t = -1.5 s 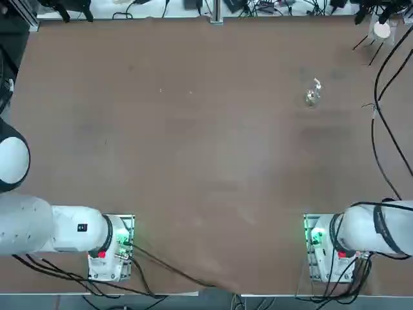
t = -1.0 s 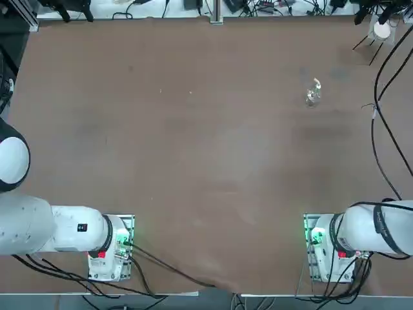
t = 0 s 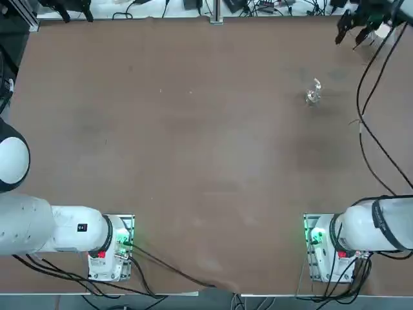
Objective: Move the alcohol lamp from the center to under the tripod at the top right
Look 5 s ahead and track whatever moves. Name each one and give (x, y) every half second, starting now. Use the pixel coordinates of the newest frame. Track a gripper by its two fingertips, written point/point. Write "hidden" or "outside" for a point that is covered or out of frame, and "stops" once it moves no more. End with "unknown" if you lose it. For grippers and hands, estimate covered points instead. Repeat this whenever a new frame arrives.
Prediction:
right gripper: (338, 43)/(357, 44) (328, 63)/(346, 64) (318, 83)/(334, 83) (315, 85)/(331, 85) (312, 87)/(328, 87) (311, 89)/(325, 88) (311, 90)/(323, 89) (312, 90)/(322, 90) (312, 91)/(322, 90) (312, 91)/(321, 90) (314, 87)/(323, 87)

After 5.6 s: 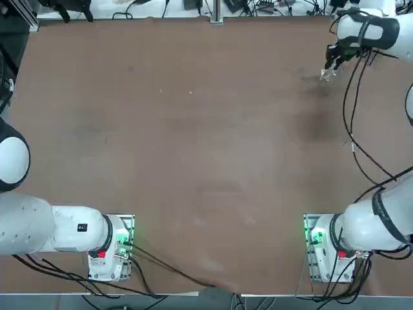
glass alcohol lamp: (328, 72) (343, 60) (354, 58) (360, 60) (360, 62) (361, 61) (361, 61) (361, 61) (361, 61) hidden hidden
right gripper: (326, 68)/(335, 69) (341, 56)/(350, 58) (352, 54)/(360, 56) (359, 55)/(367, 58) (358, 55)/(369, 59) (357, 51)/(372, 57) (352, 56)/(367, 61) (349, 66)/(359, 70) (349, 70)/(354, 74) (351, 68)/(356, 73) (353, 67)/(357, 72)

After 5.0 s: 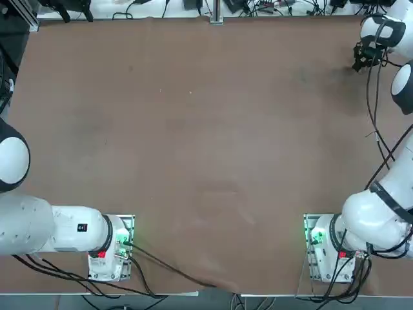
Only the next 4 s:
right gripper: (353, 67)/(357, 72) (357, 61)/(361, 66) (359, 57)/(364, 62) (359, 54)/(364, 59) (352, 56)/(359, 61) (350, 33)/(366, 41) (353, 11)/(373, 17) (355, 5)/(379, 9) (359, 12)/(383, 13)

